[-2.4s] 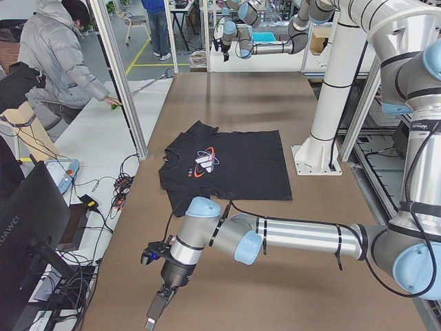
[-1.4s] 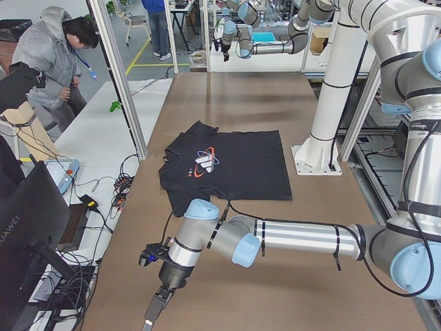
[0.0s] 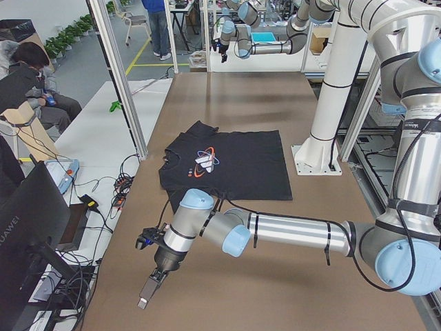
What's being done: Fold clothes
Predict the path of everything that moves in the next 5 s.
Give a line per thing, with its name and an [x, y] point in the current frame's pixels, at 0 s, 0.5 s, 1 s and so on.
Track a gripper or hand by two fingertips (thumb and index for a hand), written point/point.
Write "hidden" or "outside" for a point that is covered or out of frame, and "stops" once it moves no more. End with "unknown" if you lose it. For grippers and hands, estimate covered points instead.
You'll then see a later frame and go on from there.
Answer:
left gripper: [140, 308]/[143, 305] [148, 278]/[151, 275] [156, 248]/[158, 245] [161, 225]/[164, 222] [162, 214]/[164, 211] [162, 206]/[164, 202] [161, 204]/[163, 201] stops
right gripper: [223, 63]/[225, 61] [217, 72]/[219, 71] [210, 82]/[213, 80] [206, 92]/[208, 90] [204, 104]/[206, 101] [202, 113]/[204, 111] [201, 117]/[203, 115] [201, 121]/[203, 119] [201, 123]/[204, 121] [201, 125]/[203, 123] [201, 125]/[202, 124]
hand on the left: [46, 101]/[44, 105] [46, 101]/[44, 105] [45, 102]/[43, 106] [49, 103]/[47, 108] [61, 107]/[60, 112] [70, 110]/[69, 114] outside outside outside outside outside
hand on the right: [45, 95]/[47, 98] [46, 95]/[48, 98] [46, 96]/[48, 98] [51, 97]/[53, 100] [62, 102]/[65, 105] [71, 105]/[73, 109] outside outside outside outside outside

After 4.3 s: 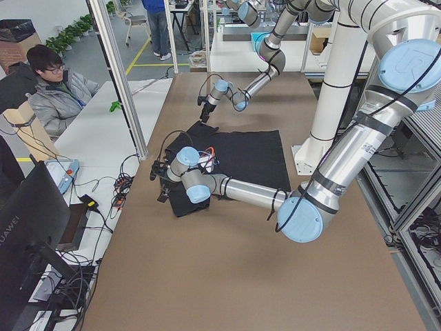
right gripper: [202, 124]/[204, 122] [201, 125]/[203, 124] [200, 124]/[201, 123] [199, 123]/[200, 123] [197, 127]/[198, 126] [195, 130]/[196, 129] [193, 134]/[194, 132] [191, 134]/[193, 132] [189, 134]/[192, 132] [187, 128]/[189, 125] [190, 127]/[192, 124]

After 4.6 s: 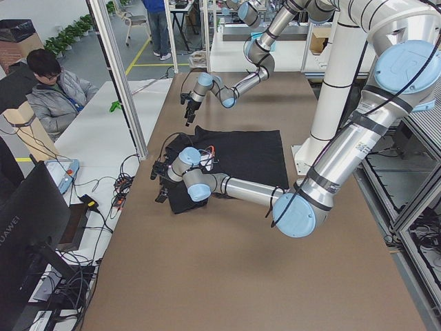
right gripper: [187, 126]/[189, 123] [191, 127]/[193, 124] [195, 127]/[198, 125] [199, 128]/[202, 126] [199, 127]/[202, 126] [200, 127]/[201, 126] [202, 127]/[203, 126] [208, 129]/[209, 128] [214, 131]/[215, 130] [218, 133]/[220, 132] [220, 137]/[223, 134]

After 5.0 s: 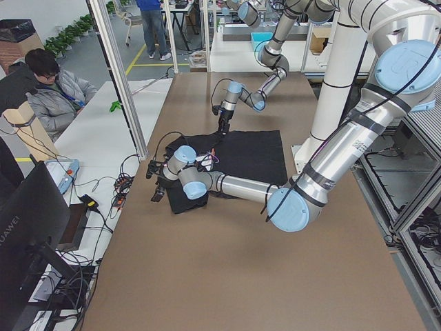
left gripper: [154, 202]/[156, 199] [153, 202]/[156, 198] [153, 202]/[156, 198] [153, 201]/[156, 198] [152, 202]/[155, 199] [152, 202]/[155, 199] [151, 203]/[154, 200] [151, 204]/[154, 200] [152, 204]/[155, 201] [158, 203]/[161, 200] [164, 204]/[166, 201]
right gripper: [220, 137]/[223, 134] [209, 137]/[212, 133] [198, 136]/[201, 133] [188, 135]/[191, 132] [186, 136]/[188, 134] [184, 137]/[186, 135] [181, 137]/[183, 135] [178, 134]/[180, 133] [175, 132]/[176, 131] stops

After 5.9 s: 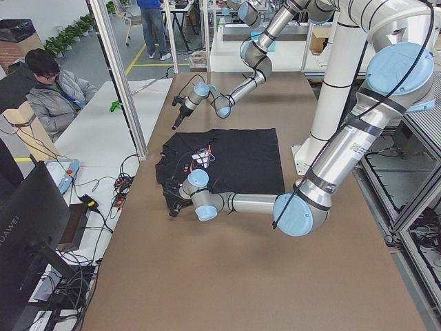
left gripper: [172, 217]/[174, 212] [170, 214]/[172, 209] [170, 212]/[172, 209] [171, 211]/[172, 208] [171, 210]/[172, 208] [170, 198]/[172, 196] [173, 184]/[174, 183] [182, 166]/[184, 165] [183, 160]/[185, 158] [179, 160]/[181, 157] [175, 164]/[177, 160]

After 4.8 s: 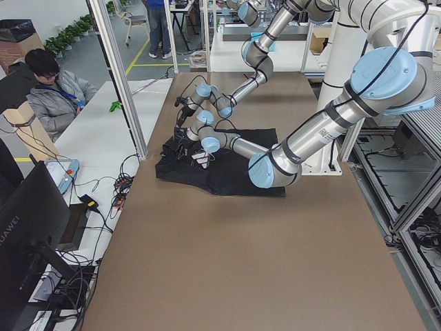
left gripper: [177, 160]/[179, 156] [174, 168]/[176, 163] [170, 176]/[172, 171] [168, 180]/[170, 175] [167, 179]/[169, 174] [165, 179]/[167, 175] [162, 181]/[164, 176] [162, 183]/[164, 179] [163, 184]/[165, 180] stops

